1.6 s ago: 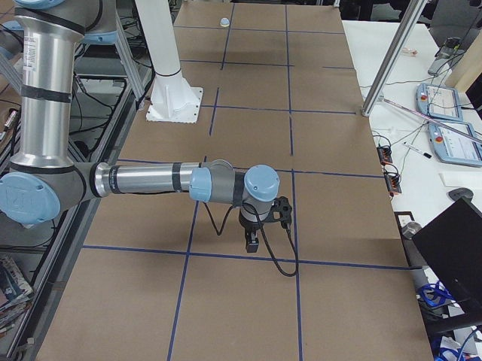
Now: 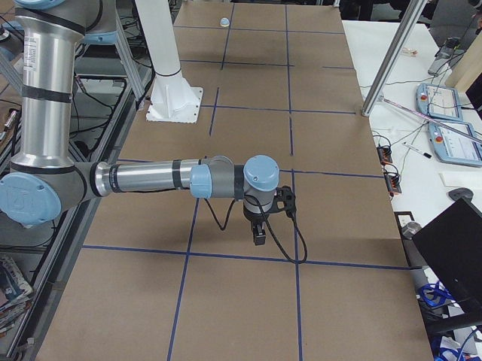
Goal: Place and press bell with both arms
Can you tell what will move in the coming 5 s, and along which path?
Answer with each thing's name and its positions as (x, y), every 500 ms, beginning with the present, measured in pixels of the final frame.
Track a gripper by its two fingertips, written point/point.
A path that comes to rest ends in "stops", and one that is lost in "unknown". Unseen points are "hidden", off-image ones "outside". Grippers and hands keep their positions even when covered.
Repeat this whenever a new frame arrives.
small blue and white bell: (224, 23) (224, 23) (224, 23) (224, 23) (225, 23) (226, 23) (236, 30) (250, 43) (261, 62) (272, 78) (283, 91)
left gripper: outside outside outside (224, 25)/(225, 22) (225, 25)/(226, 22) (226, 25)/(227, 22) (235, 33)/(236, 30) (250, 46)/(250, 43) (262, 66)/(261, 62) (273, 83)/(272, 79) (285, 96)/(283, 92)
right gripper: (259, 244)/(259, 242) (258, 245)/(258, 243) (257, 246)/(257, 244) (256, 247)/(255, 244) (256, 247)/(255, 244) (256, 247)/(255, 244) (256, 247)/(255, 244) (256, 247)/(255, 244) (251, 251)/(250, 248) stops

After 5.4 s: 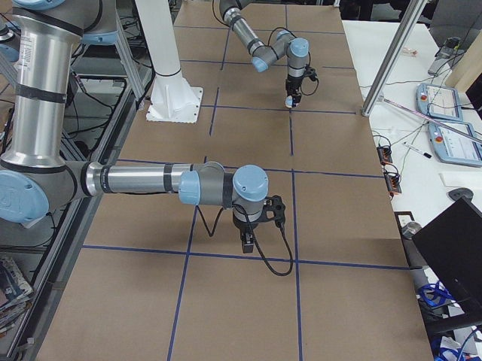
left gripper: (294, 107)/(291, 102) (296, 107)/(293, 104) (295, 86)/(293, 83) (294, 62)/(293, 59) (288, 35)/(288, 32) outside outside outside outside outside outside
right gripper: (248, 253)/(248, 250) (248, 253)/(248, 250) (249, 251)/(249, 249) (250, 250)/(250, 247) (254, 243)/(253, 241) (272, 202)/(271, 200) (290, 161)/(288, 160) (296, 125)/(295, 124) (297, 102)/(297, 101) stops

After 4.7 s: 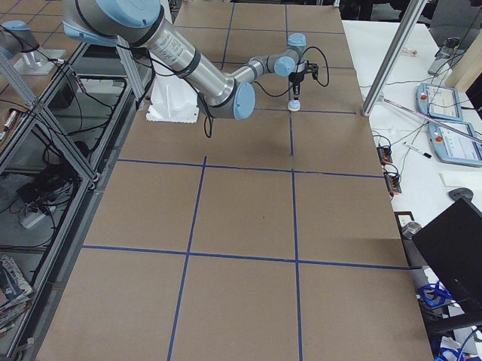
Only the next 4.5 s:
right gripper: (296, 100)/(296, 99) (296, 99)/(296, 97) (297, 98)/(296, 96) (301, 97)/(300, 95) (300, 121)/(299, 120) (296, 163)/(295, 161) (286, 199)/(285, 197) (265, 224)/(264, 222) (243, 249)/(243, 247) (239, 254)/(239, 252)

